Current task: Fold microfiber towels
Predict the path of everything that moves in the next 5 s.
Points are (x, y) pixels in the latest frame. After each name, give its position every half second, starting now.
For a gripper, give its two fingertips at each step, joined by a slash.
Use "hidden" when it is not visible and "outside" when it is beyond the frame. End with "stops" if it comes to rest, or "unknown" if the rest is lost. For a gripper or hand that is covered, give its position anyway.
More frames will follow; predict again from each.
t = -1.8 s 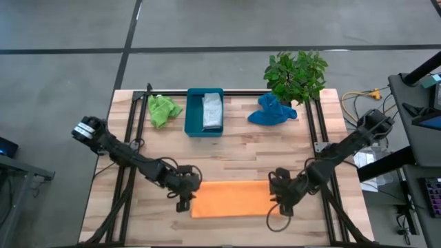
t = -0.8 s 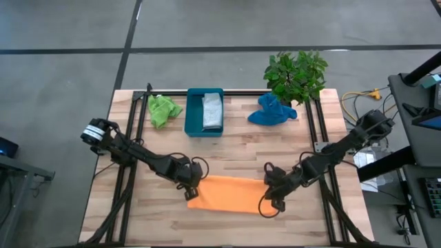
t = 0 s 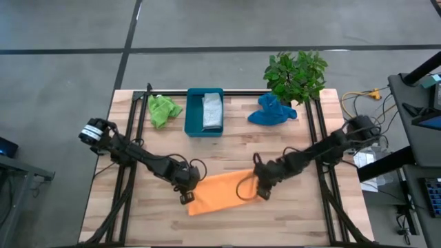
orange microfiber towel: (229, 191) (228, 187) (228, 187) (228, 187) (227, 174) (226, 170) (227, 180) (228, 189) stops
robot's left gripper: (190, 189)/(190, 189) (192, 207)/(192, 208) (208, 188)/(208, 188) (246, 166)/(246, 166) (235, 142)/(235, 142) (226, 161)/(226, 161) (208, 195)/(208, 195) (214, 206)/(214, 206) (201, 225)/(198, 228) (210, 221)/(203, 226) (216, 225)/(209, 231)
robot's right gripper: (259, 186)/(260, 183) (254, 168)/(255, 165) (257, 178)/(257, 174) (265, 193)/(266, 190) (257, 205)/(259, 201) (262, 193)/(264, 190) (264, 194)/(265, 190) (266, 197)/(266, 193) (257, 207)/(257, 204) (243, 238)/(242, 229) (242, 241)/(238, 232)

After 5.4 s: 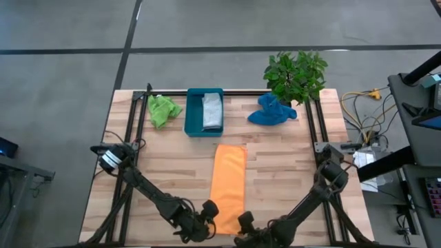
orange microfiber towel: (228, 189) (228, 190) (228, 192) (228, 195) (229, 194) (229, 190) (229, 183) (229, 178) (230, 176) (230, 173) (231, 169)
robot's left gripper: (213, 224)/(207, 230) (210, 227)/(208, 229) (210, 228)/(210, 228) (208, 232)/(208, 232) (208, 231)/(208, 231) (213, 214)/(213, 214) (214, 191)/(214, 191) (214, 172)/(214, 172) (217, 167)/(217, 167) (217, 158)/(217, 158) (221, 154)/(221, 154)
robot's right gripper: (240, 237)/(238, 230) (237, 230)/(237, 230) (237, 230)/(237, 230) (239, 237)/(239, 236) (241, 236)/(241, 236) (244, 213)/(244, 213) (244, 188)/(244, 188) (244, 172)/(244, 172) (245, 165)/(245, 165) (245, 160)/(245, 160) (249, 157)/(249, 157)

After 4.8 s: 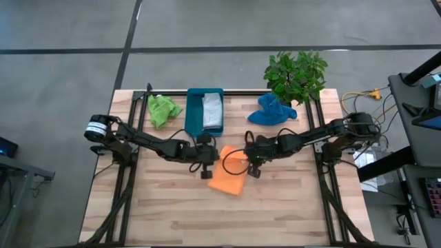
orange microfiber towel: (230, 171) (232, 166) (232, 165) (232, 166) (232, 167) (232, 170) (232, 170) (232, 170) (232, 175) (234, 188) (233, 196)
robot's left gripper: (220, 157)/(220, 157) (221, 148)/(221, 149) (220, 142)/(222, 149) (212, 166)/(213, 169) (215, 181)/(215, 182) (216, 193)/(216, 194) (221, 190)/(220, 197) (223, 189)/(222, 199) (221, 194)/(221, 194) (217, 211)/(217, 211) (215, 215)/(215, 215)
robot's right gripper: (247, 159)/(247, 159) (249, 156)/(249, 156) (251, 152)/(253, 150) (236, 156)/(238, 154) (237, 148)/(237, 148) (240, 179)/(240, 179) (243, 194)/(242, 185) (247, 192)/(246, 183) (246, 190)/(246, 190) (244, 207)/(244, 207) (245, 216)/(244, 214)

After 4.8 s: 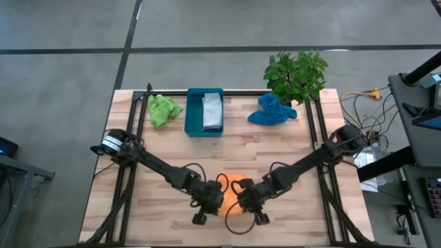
robot's left gripper: (217, 216)/(217, 216) (216, 215)/(216, 215) (217, 220)/(217, 220) (217, 209)/(217, 209) (219, 204)/(219, 204) (220, 202)/(220, 202) (224, 192)/(224, 192) (225, 190)/(225, 190) (227, 187)/(227, 187) (229, 181)/(229, 181) (229, 179)/(229, 179)
robot's right gripper: (244, 213)/(244, 212) (243, 211)/(242, 207) (242, 209)/(242, 209) (242, 211)/(242, 211) (243, 198)/(243, 198) (239, 203)/(239, 203) (241, 206)/(241, 206) (243, 204)/(243, 204) (248, 194)/(248, 193) (241, 193)/(241, 193) (246, 191)/(246, 191)

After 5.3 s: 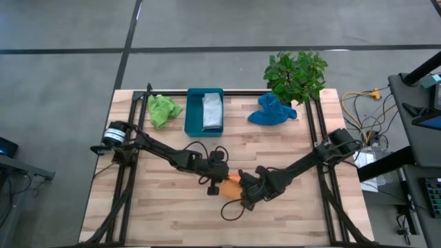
robot's left gripper: (229, 177)/(229, 177) (230, 170)/(229, 180) (232, 183)/(229, 193) (231, 174)/(228, 184) (232, 174)/(229, 184) (229, 176)/(227, 186) (229, 176)/(227, 185) (230, 174)/(227, 184) (235, 170)/(234, 179) (239, 168)/(238, 174) (231, 176)/(230, 181)
robot's right gripper: (247, 188)/(247, 188) (243, 193)/(243, 193) (232, 193)/(235, 185) (238, 196)/(242, 182) (238, 196)/(242, 182) (238, 196)/(242, 182) (248, 199)/(251, 184) (256, 202)/(260, 189) (244, 202)/(253, 195) (238, 203)/(247, 205) (242, 195)/(253, 196)

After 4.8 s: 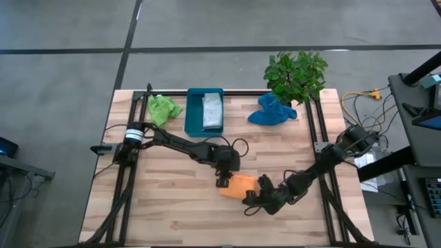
robot's left gripper: (232, 171)/(231, 176) (229, 183)/(229, 187) (227, 179)/(227, 184) (225, 182)/(225, 186) (216, 183)/(217, 188) (223, 188)/(223, 191) stops
robot's right gripper: (242, 201)/(252, 202) (244, 188)/(254, 187) (240, 204)/(250, 204) (238, 197)/(249, 196) (244, 196)/(254, 195) (244, 198)/(254, 199) (241, 190)/(251, 192) (239, 184)/(249, 187) stops

